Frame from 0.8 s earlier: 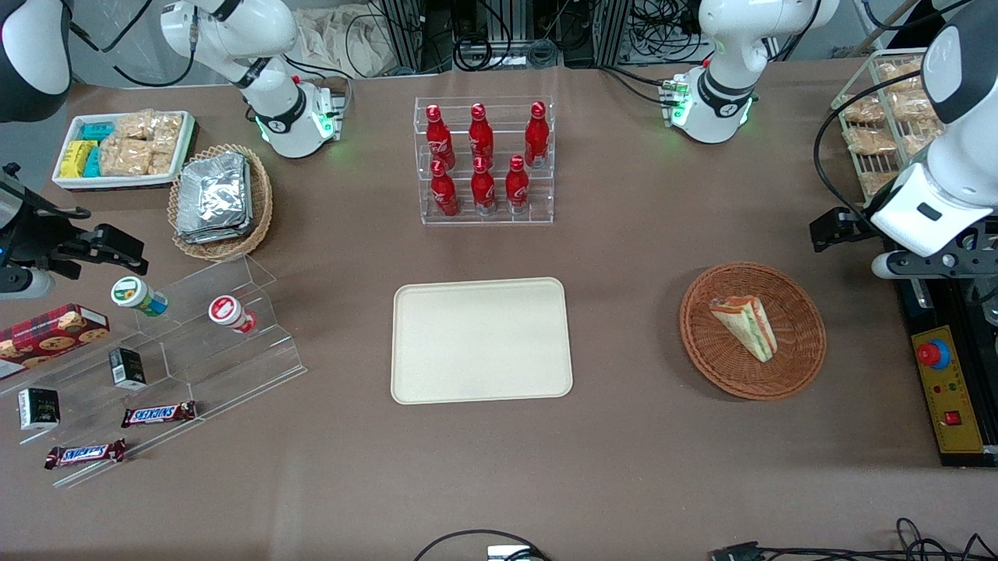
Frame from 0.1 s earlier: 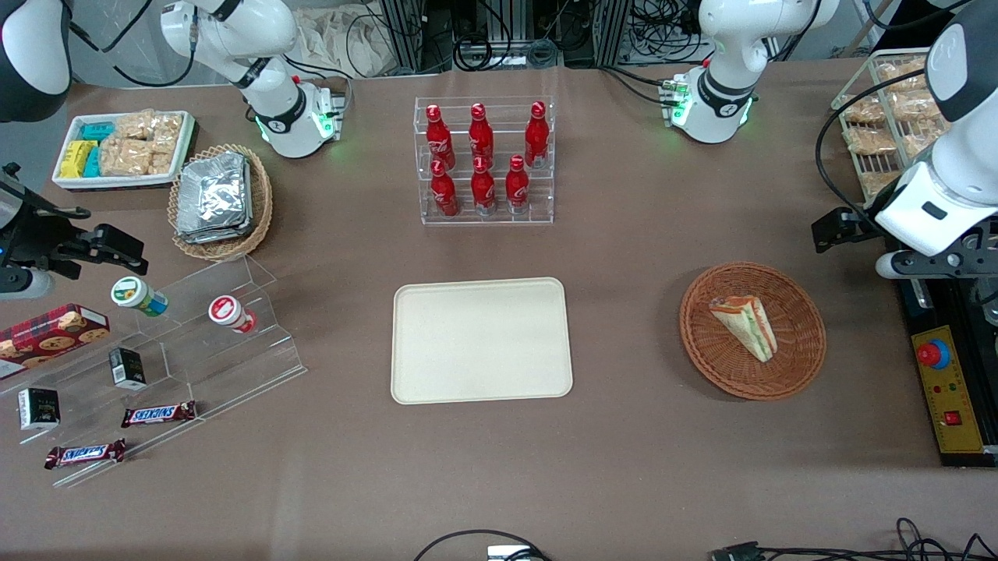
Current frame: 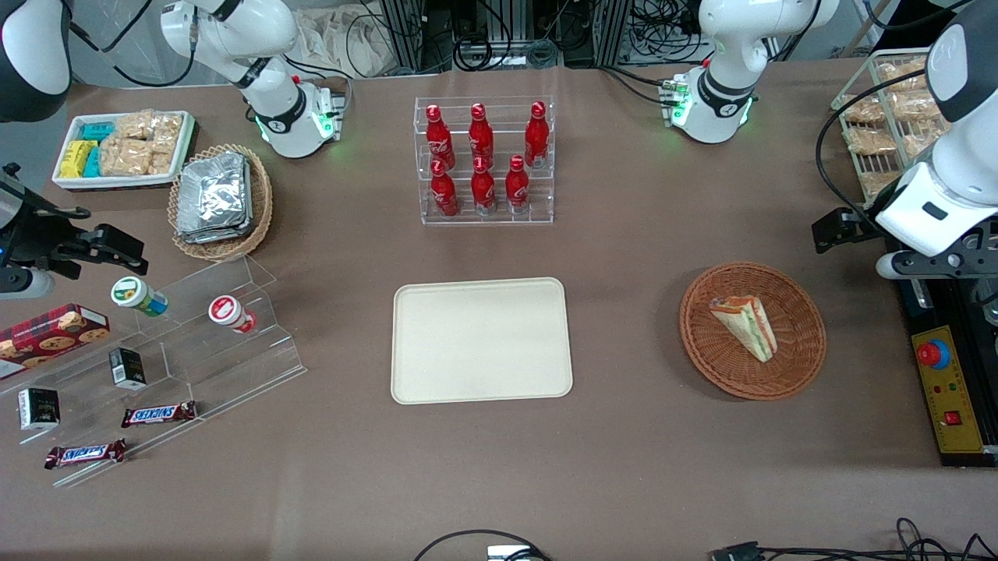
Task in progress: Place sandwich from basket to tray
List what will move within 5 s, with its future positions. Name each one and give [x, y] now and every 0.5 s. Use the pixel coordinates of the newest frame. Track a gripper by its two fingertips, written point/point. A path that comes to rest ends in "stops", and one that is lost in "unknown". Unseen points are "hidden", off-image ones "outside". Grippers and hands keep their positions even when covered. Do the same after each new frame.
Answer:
triangular sandwich: [747, 326] [747, 326] [747, 326] [747, 326] [747, 326] [751, 325] [767, 322] [782, 320] [749, 319] hidden hidden
gripper: [821, 248]/[885, 246] [808, 272]/[865, 260] [783, 307]/[831, 286] [753, 326]/[793, 302] [736, 333]/[770, 307] [732, 332]/[762, 308] [738, 326]/[750, 316] [773, 316]/[782, 312] [743, 313]/[755, 312] [626, 314]/[637, 314] [588, 318]/[599, 319]

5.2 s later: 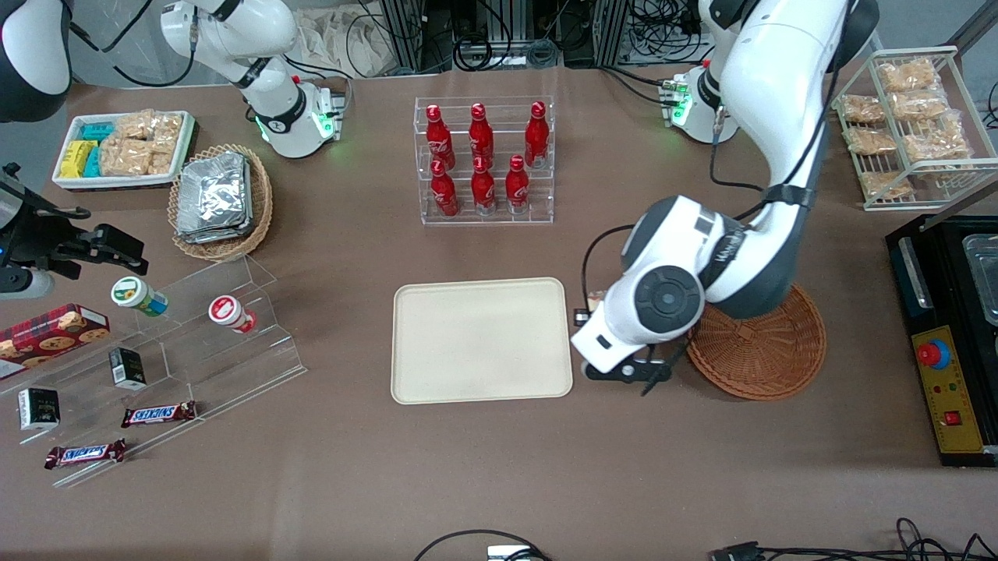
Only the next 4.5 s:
gripper: [599, 323]/[610, 323] [626, 328]/[637, 328] [577, 325]/[587, 326] [547, 333]/[557, 333] [539, 331]/[558, 332] [548, 342]/[594, 341] [684, 327]/[742, 324] [790, 277]/[853, 276] [827, 262]/[890, 265] [810, 220]/[873, 223]

